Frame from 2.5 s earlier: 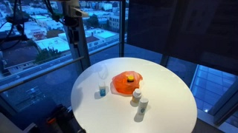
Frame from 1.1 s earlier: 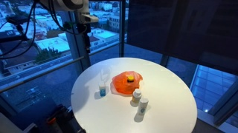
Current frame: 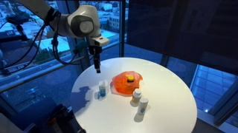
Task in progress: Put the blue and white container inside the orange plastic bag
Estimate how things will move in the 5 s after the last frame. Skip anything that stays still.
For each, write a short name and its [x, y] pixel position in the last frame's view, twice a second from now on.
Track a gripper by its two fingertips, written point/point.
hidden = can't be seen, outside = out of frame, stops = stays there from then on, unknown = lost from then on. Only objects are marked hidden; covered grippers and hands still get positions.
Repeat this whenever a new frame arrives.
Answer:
blue and white container: [102, 89] [102, 89] [102, 89] [102, 89] [102, 89] [102, 89] [103, 89] [103, 89] [107, 86] [114, 80] [121, 74]
gripper: [99, 73]/[99, 66] [100, 74]/[101, 67] [99, 78]/[100, 71] [99, 84]/[100, 76] [102, 86]/[101, 78] [103, 87]/[101, 79] [103, 90]/[101, 81] [103, 91]/[102, 85] [108, 87]/[107, 82] [115, 80]/[114, 75] [121, 75]/[120, 69]

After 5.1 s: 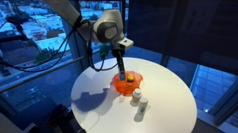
blue and white container: [122, 73] [125, 75] [124, 77] [122, 75] [118, 74] [117, 75] [117, 77] [121, 78] [123, 79] stops
gripper: [122, 74]/[121, 69] [126, 76]/[124, 71] [125, 78]/[124, 74] [123, 75]/[121, 71] [119, 76]/[117, 72] [118, 76]/[116, 72] [117, 78]/[116, 74] [118, 77]/[115, 71] [117, 72]/[115, 66] [112, 67]/[109, 62] [109, 62]/[103, 57]

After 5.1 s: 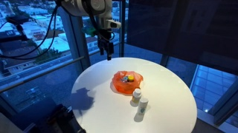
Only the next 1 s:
gripper: [109, 60]/[103, 56] [104, 53]/[97, 48] [103, 51]/[96, 46]

